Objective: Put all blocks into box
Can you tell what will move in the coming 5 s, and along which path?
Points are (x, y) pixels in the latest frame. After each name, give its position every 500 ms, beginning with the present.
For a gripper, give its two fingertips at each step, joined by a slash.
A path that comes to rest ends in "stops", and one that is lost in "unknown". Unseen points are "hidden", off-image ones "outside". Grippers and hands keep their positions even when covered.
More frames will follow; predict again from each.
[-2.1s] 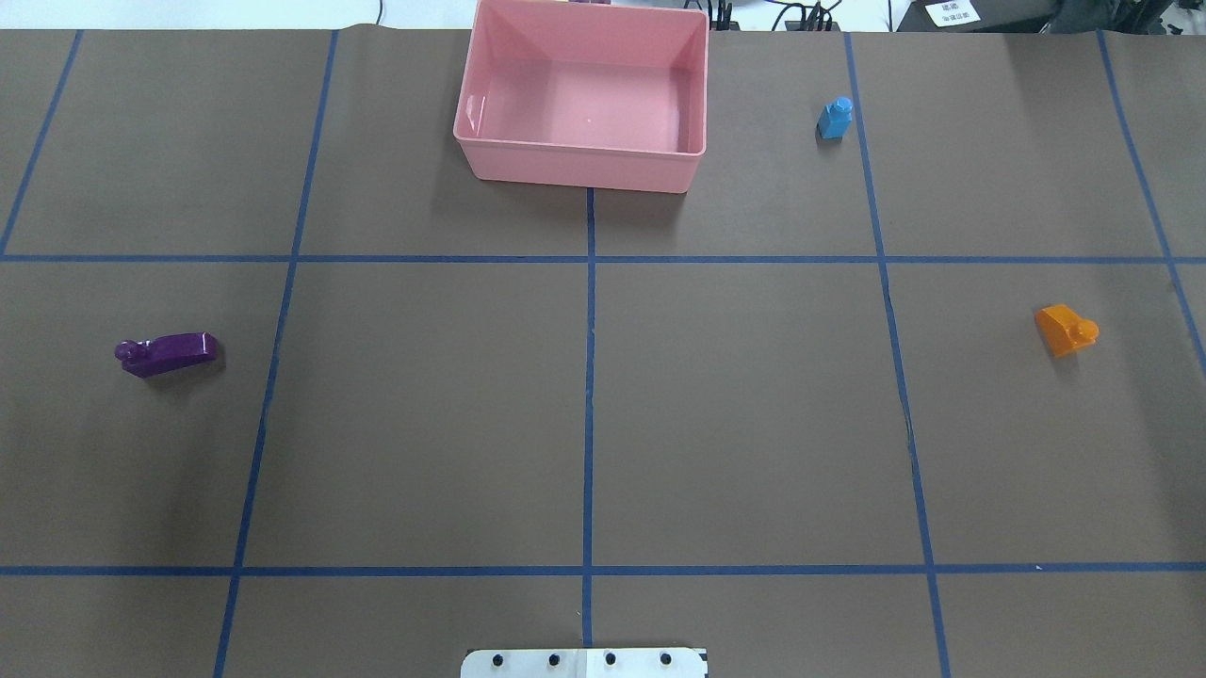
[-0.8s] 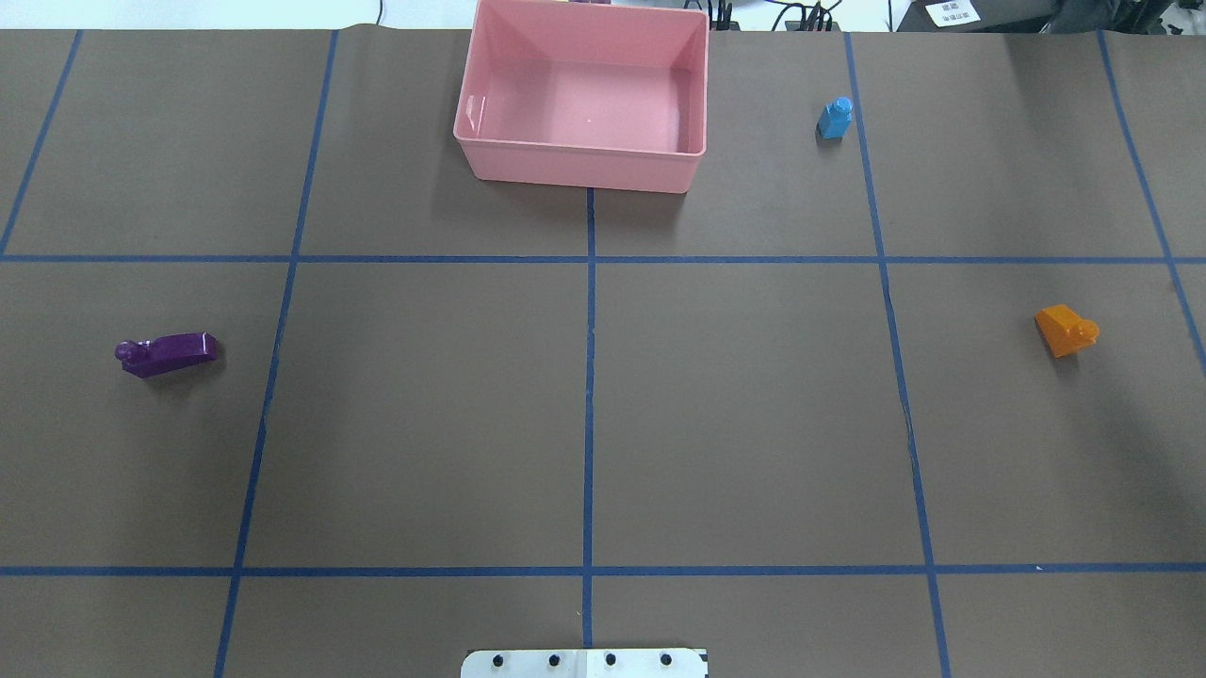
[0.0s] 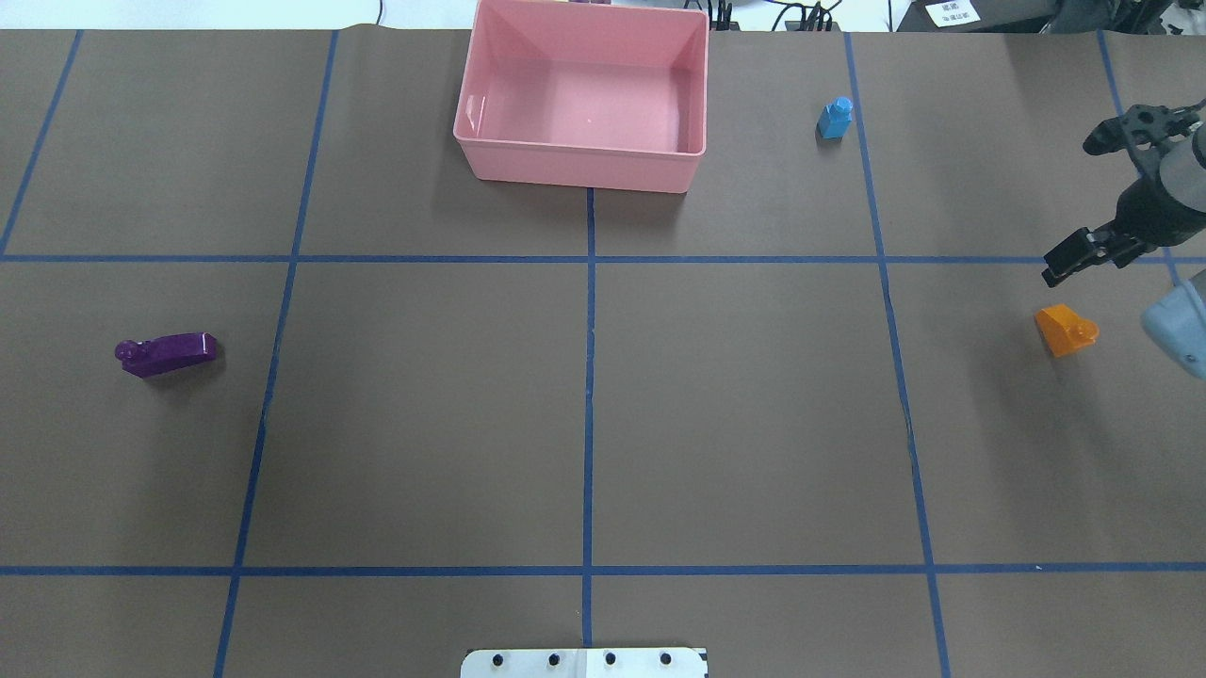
orange block: (1067, 331) (1067, 331) (1067, 331) (1067, 328) (1067, 321) (1076, 285) (1029, 234) (959, 180) (889, 126) (816, 106) (759, 99)
robot's left gripper: outside outside outside outside outside/(35, 207) (38, 212)/(102, 237) (66, 253)/(114, 299) (109, 305)/(143, 358) (137, 314)/(169, 366) (144, 324)/(176, 374) (154, 339)/(183, 388)
robot's right gripper: (1044, 280)/(1107, 262) (1035, 303)/(1095, 285) (1028, 330)/(1085, 313) (1034, 341)/(1081, 328) (1046, 332)/(1067, 326) (1057, 295)/(1082, 290) (1020, 229)/(1048, 228) (943, 159)/(972, 163) (863, 113)/(892, 119) (788, 105)/(816, 112) (739, 103)/(766, 110)

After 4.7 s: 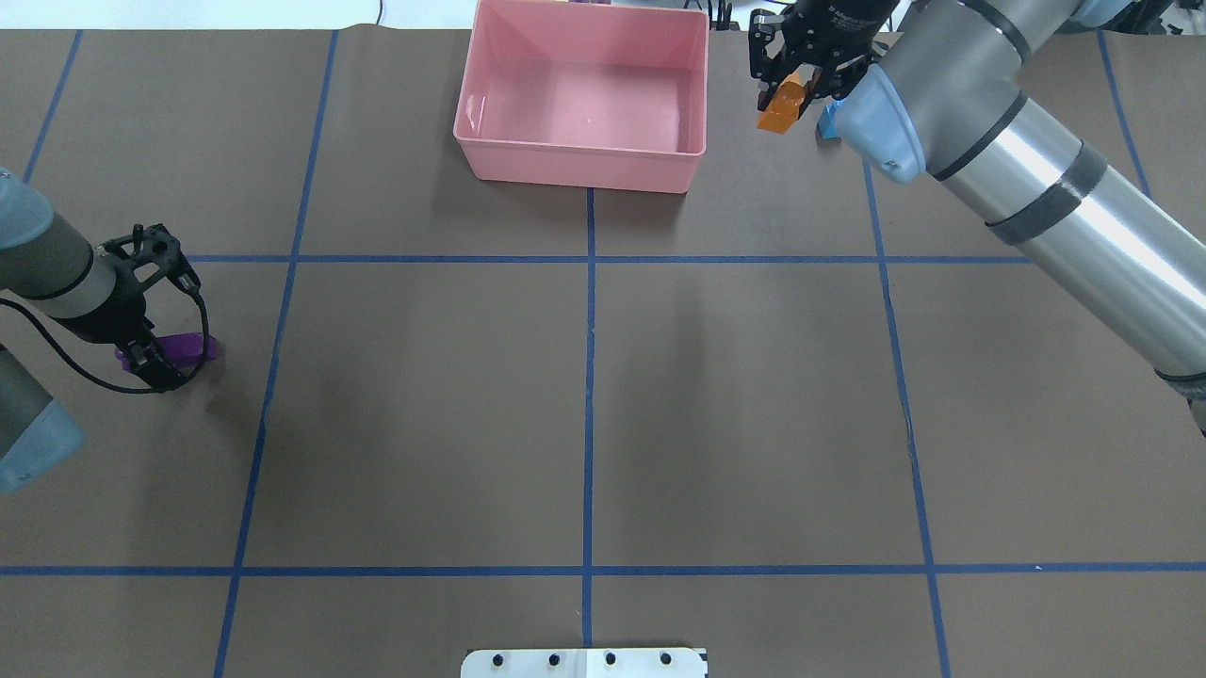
orange block: (782, 105) (740, 93) (702, 86) (666, 81) (636, 121) (623, 137) stops
purple block: (166, 352) (169, 356) (167, 353) (163, 345) (176, 298) (248, 196) (359, 108) (456, 49) (497, 63) (504, 74) (512, 92)
robot's left gripper: (149, 331)/(179, 381) (157, 341)/(184, 388) (170, 354)/(182, 372) (169, 346)/(185, 364) (165, 307)/(184, 324) (230, 202)/(256, 212) (370, 102)/(398, 103) (450, 40)/(476, 41) (490, 53)/(515, 55) (496, 65)/(520, 68) (500, 67)/(525, 70)
robot's right gripper: (761, 106)/(789, 113) (718, 96)/(745, 103) (683, 84)/(710, 89) (648, 77)/(673, 80) (629, 86)/(655, 88) (618, 32)/(687, 42) (717, 10)/(788, 12) (781, 26)/(850, 20) (802, 47)/(868, 37) (805, 85)/(867, 74) (805, 116)/(865, 104)

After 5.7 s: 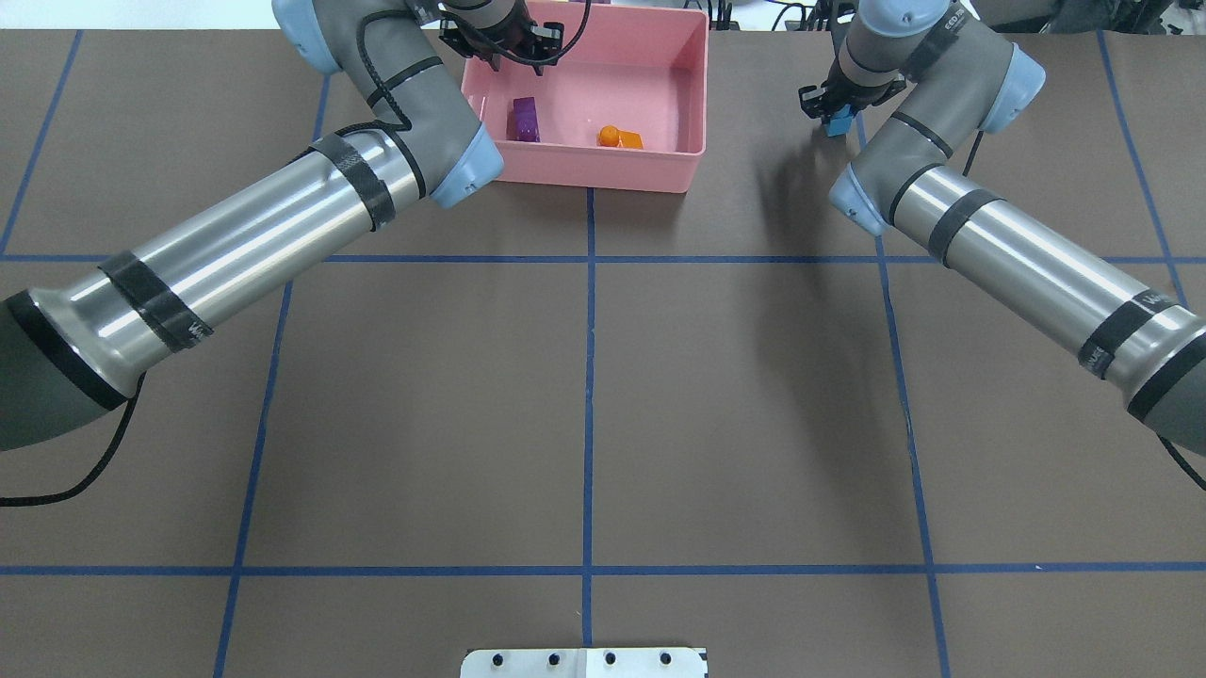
small blue block: (837, 119) (819, 60) (781, 18) (707, 14) (658, 25) (625, 59) (604, 123) stops
robot's left gripper: (501, 64)/(537, 68) (498, 48)/(569, 49) (415, 26)/(494, 46) (212, 112)/(289, 146) (41, 213)/(129, 244) outside/(21, 322) outside outside/(14, 479) outside outside/(4, 606) outside
robot's right gripper: (821, 116)/(843, 112) (815, 62)/(839, 60) outside/(787, 0) outside (639, 25)/(664, 25) (610, 34)/(647, 37) (591, 15)/(660, 24) (675, 8)/(750, 19) (851, 66)/(928, 60) (985, 121)/(1061, 106) (1064, 164)/(1137, 148)

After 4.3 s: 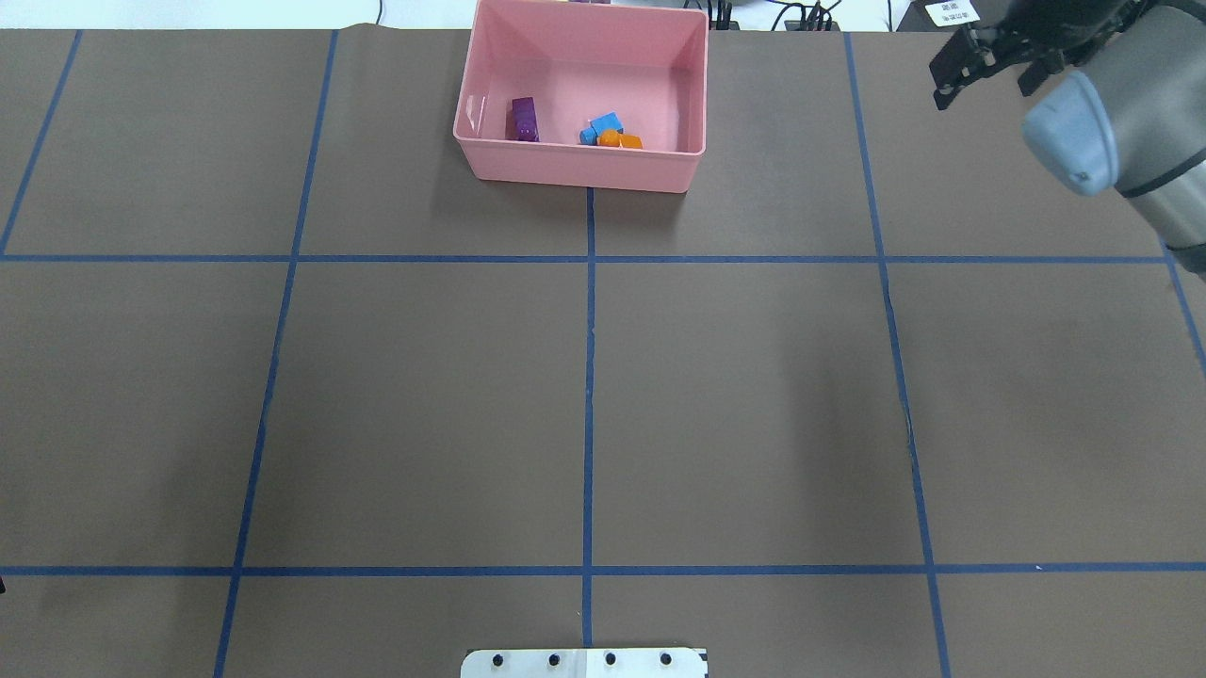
robot's left gripper: outside outside outside/(7, 670) outside outside outside outside outside outside outside outside
robot's right gripper: (942, 107)/(1019, 94) (1036, 143)/(1111, 127) (1104, 204)/(1176, 185) (1135, 236)/outside (1140, 241)/outside (1140, 242)/outside (1142, 242)/outside (1144, 243)/outside (1149, 244)/outside (1171, 249)/outside (1183, 252)/outside

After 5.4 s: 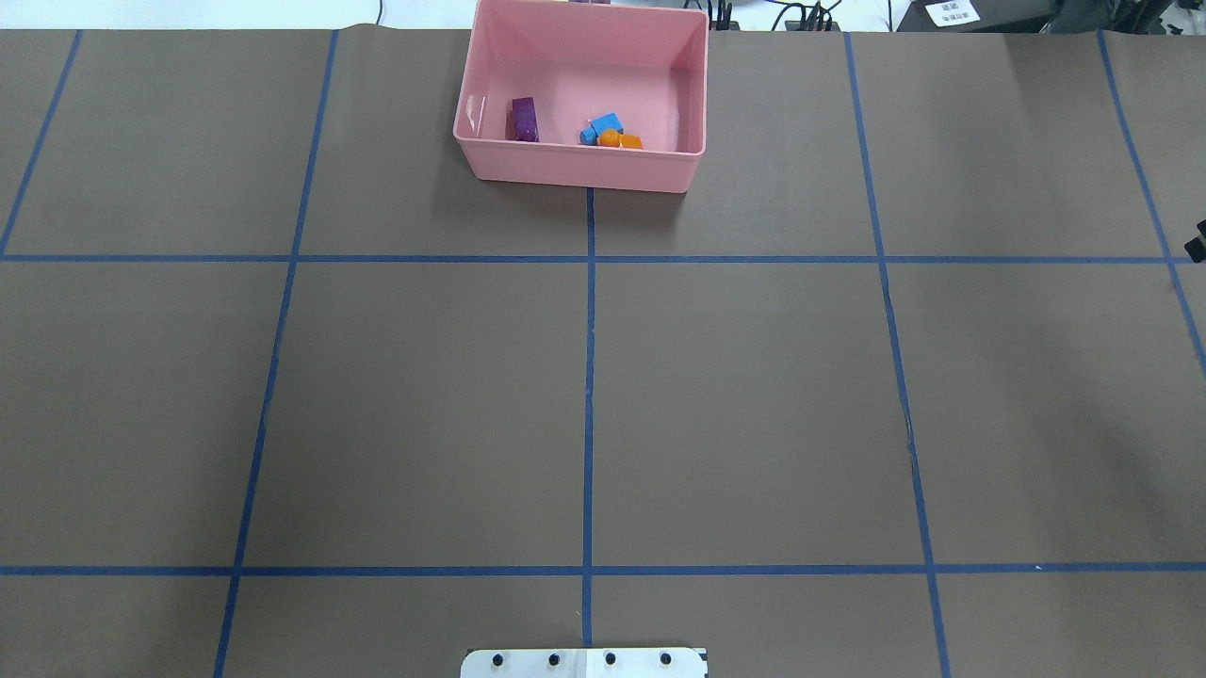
long blue studded block: hidden hidden hidden hidden (220, 672) (231, 654) (251, 620) (270, 585) (292, 531) (338, 448) (386, 360)
robot's left gripper: outside outside outside outside outside outside/(259, 654) (257, 610)/(266, 585) (255, 579)/(264, 554) (276, 528)/(282, 504) (319, 449)/(321, 423) (372, 356)/(373, 331)
robot's right gripper: (1185, 254)/outside (1186, 253)/outside (1186, 254)/outside (1196, 269)/outside outside outside outside outside outside outside outside

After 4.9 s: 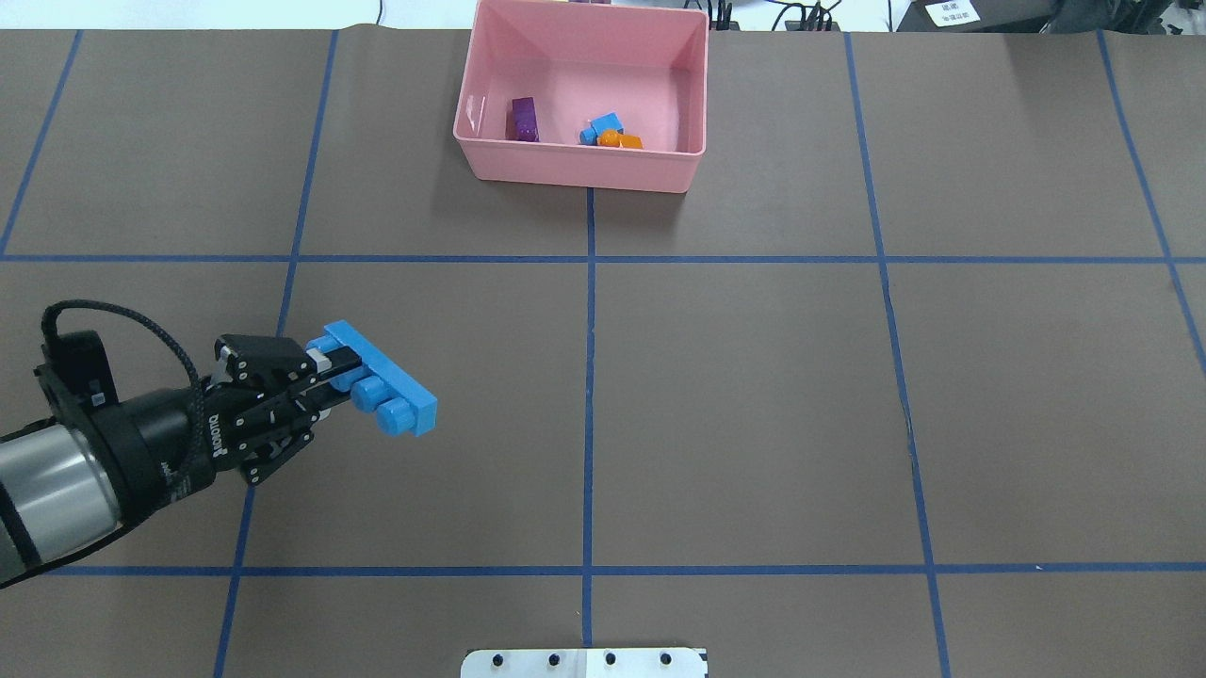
long blue studded block: (375, 379) (415, 311) (455, 243) (492, 190) (528, 151) (563, 113) (571, 117) (578, 121) stops
robot's left gripper: (358, 381)/(359, 356) (432, 283)/(434, 257) (452, 227)/(456, 201) (469, 193)/(473, 168) (499, 153)/(504, 128) (530, 114)/(534, 90) (567, 88)/(571, 64) (555, 75)/(558, 50) (543, 101)/(553, 28) (525, 67)/outside (460, 29)/outside

